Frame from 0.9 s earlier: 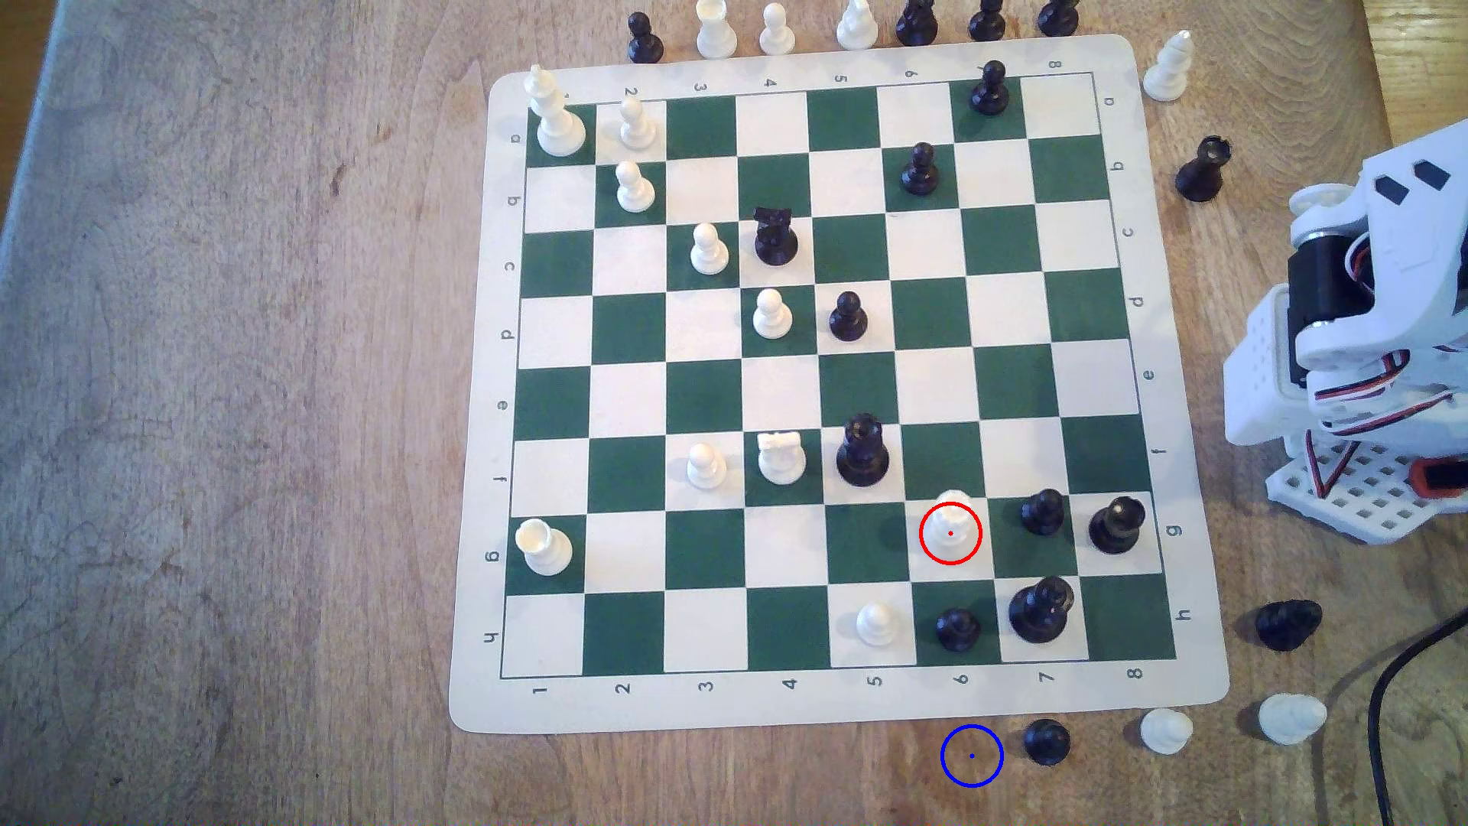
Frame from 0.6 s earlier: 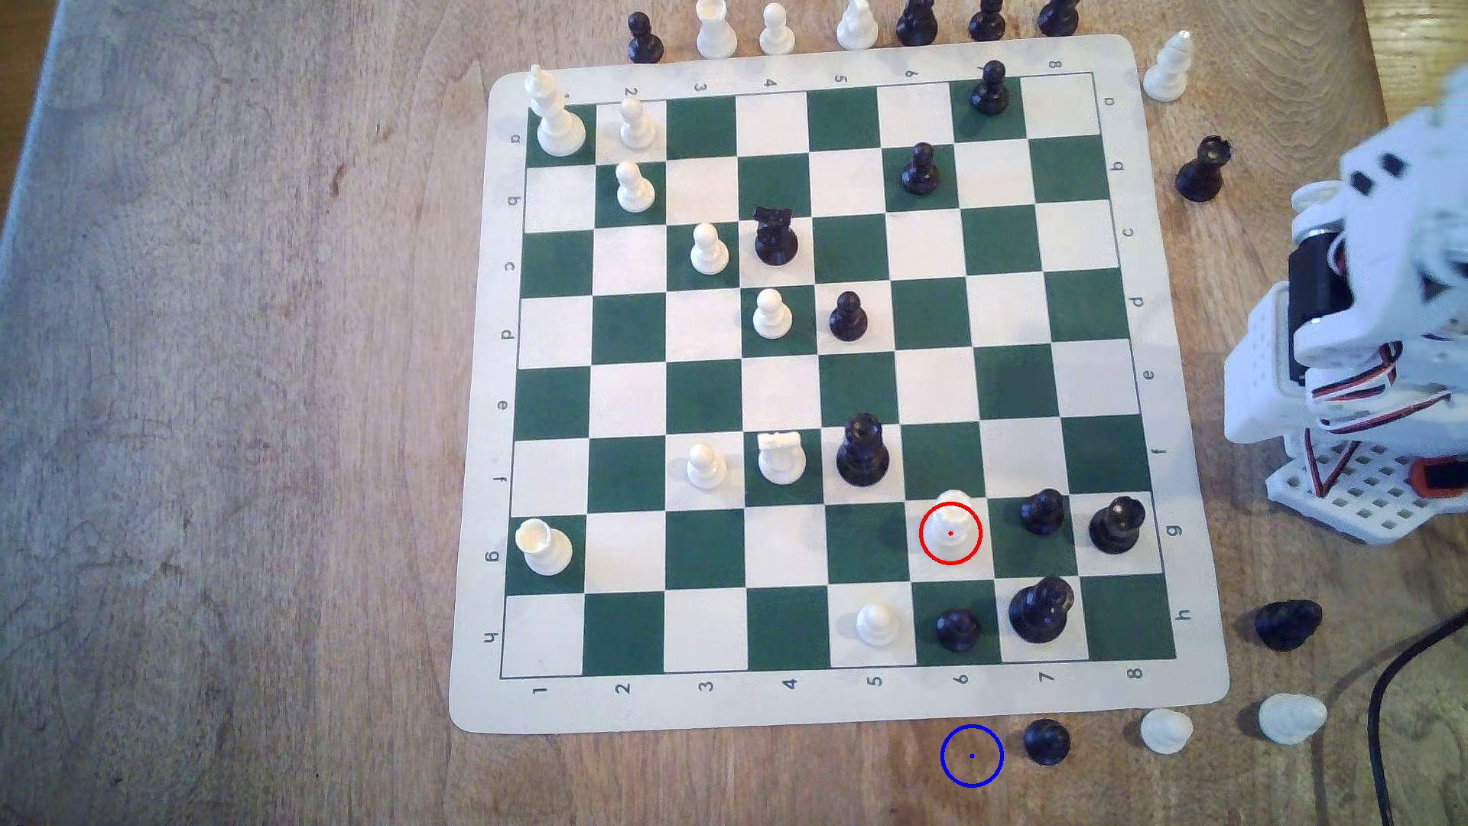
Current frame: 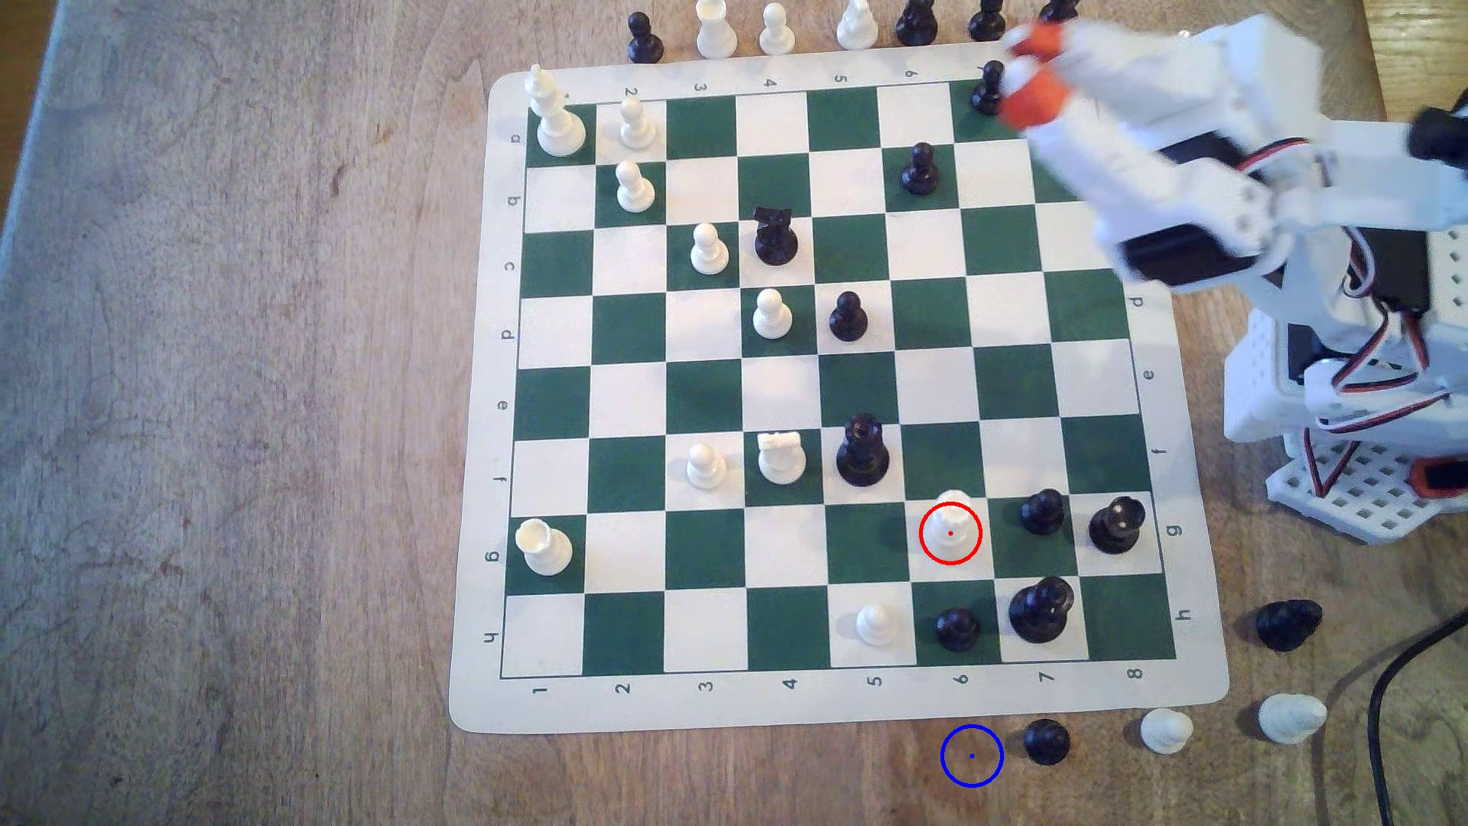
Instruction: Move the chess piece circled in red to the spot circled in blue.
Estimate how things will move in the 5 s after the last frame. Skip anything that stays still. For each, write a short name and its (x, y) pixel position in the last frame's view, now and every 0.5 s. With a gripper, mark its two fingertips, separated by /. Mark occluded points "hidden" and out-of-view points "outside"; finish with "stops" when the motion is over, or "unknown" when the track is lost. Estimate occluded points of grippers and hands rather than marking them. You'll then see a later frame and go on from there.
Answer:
white chess piece: (950, 525) (950, 525) (950, 525) (950, 525) (950, 525) (950, 525) (950, 525) (950, 525) (952, 521) (952, 512) (946, 685)
gripper: (989, 80)/(985, 82) (940, 320)/(942, 321) (997, 468)/(1007, 467) (967, 495)/(1000, 495) (956, 492)/(1013, 492) (954, 499)/(1009, 498) (944, 514)/(993, 511) (941, 515)/(977, 513) (942, 515)/(964, 513) (952, 513)/(974, 510) (953, 685)/(973, 676)

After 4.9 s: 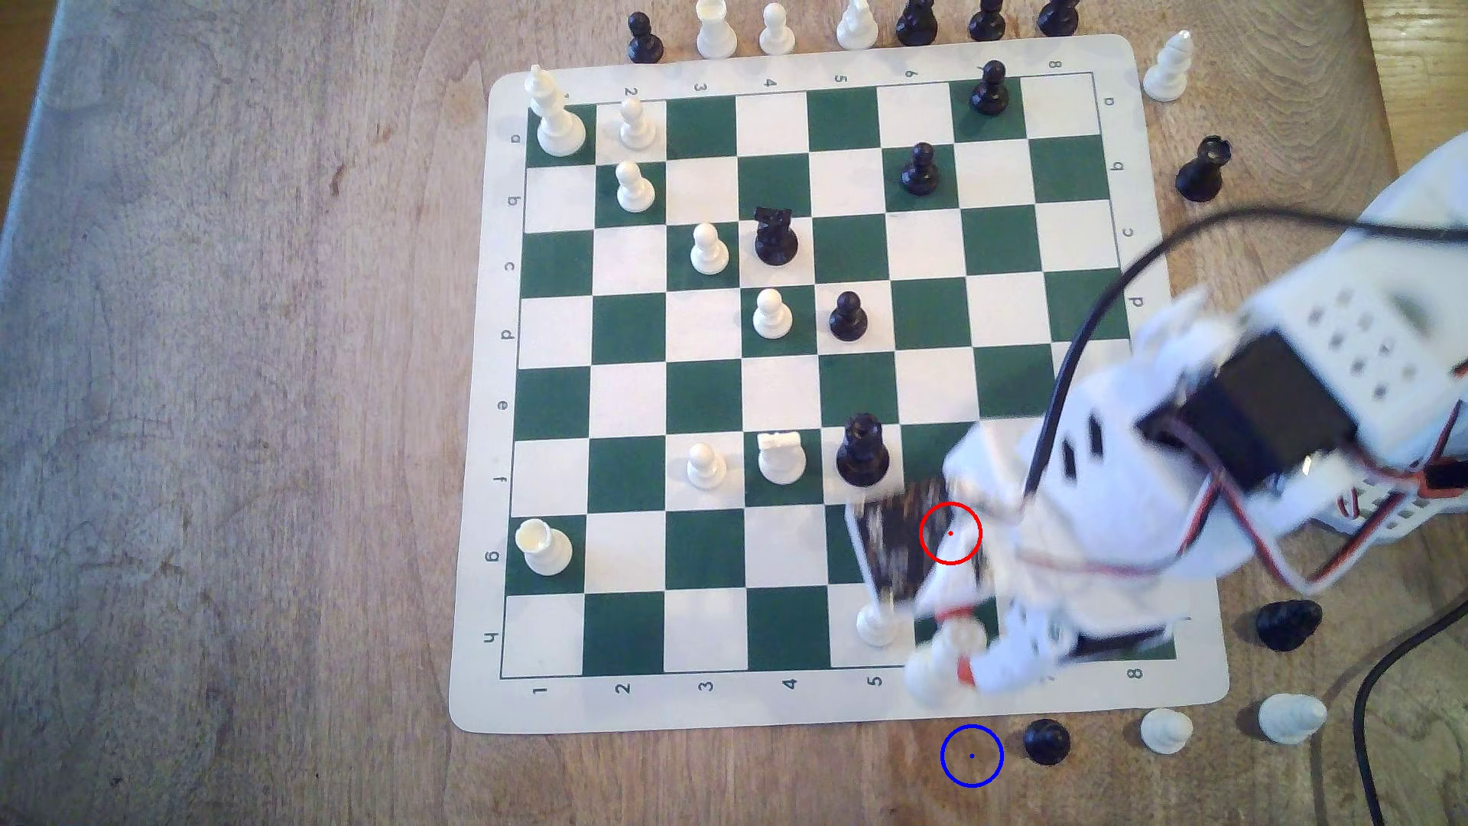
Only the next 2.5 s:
white chess piece: (943, 661) (959, 780) (970, 771) stops
gripper: (953, 653)/(973, 645) (963, 773)/(981, 760) (978, 775)/(995, 760) (977, 768)/(994, 754) (977, 764)/(1009, 736) (983, 723)/(1037, 682)

